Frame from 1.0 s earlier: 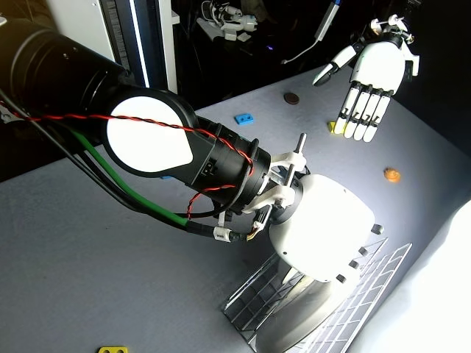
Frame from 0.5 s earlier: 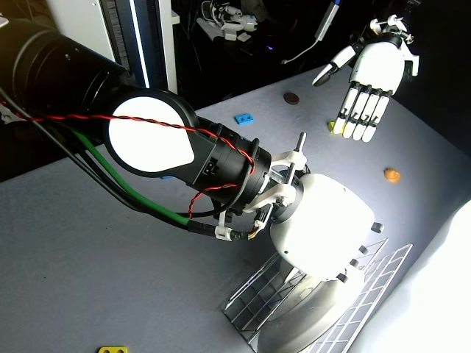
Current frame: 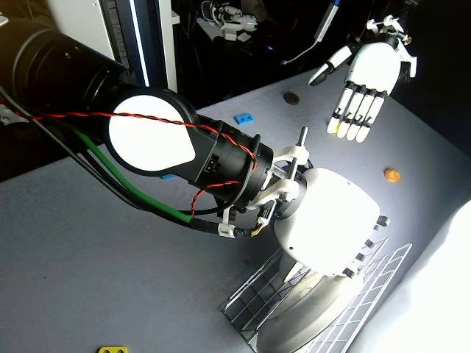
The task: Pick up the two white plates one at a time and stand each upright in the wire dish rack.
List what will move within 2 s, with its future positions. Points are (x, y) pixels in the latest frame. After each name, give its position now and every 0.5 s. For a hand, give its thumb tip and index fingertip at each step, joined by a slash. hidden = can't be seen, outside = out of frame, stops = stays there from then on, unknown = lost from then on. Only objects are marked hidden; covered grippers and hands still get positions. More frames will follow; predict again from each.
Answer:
left robot hand: (333, 244)/(379, 240) (342, 230)/(395, 230) (357, 205)/(415, 202) (376, 172)/(438, 161) (396, 140)/(461, 121)
right robot hand: (310, 84)/(330, 132) (306, 82)/(323, 131) (302, 81)/(317, 130) (300, 80)/(313, 129) (297, 80)/(308, 128)

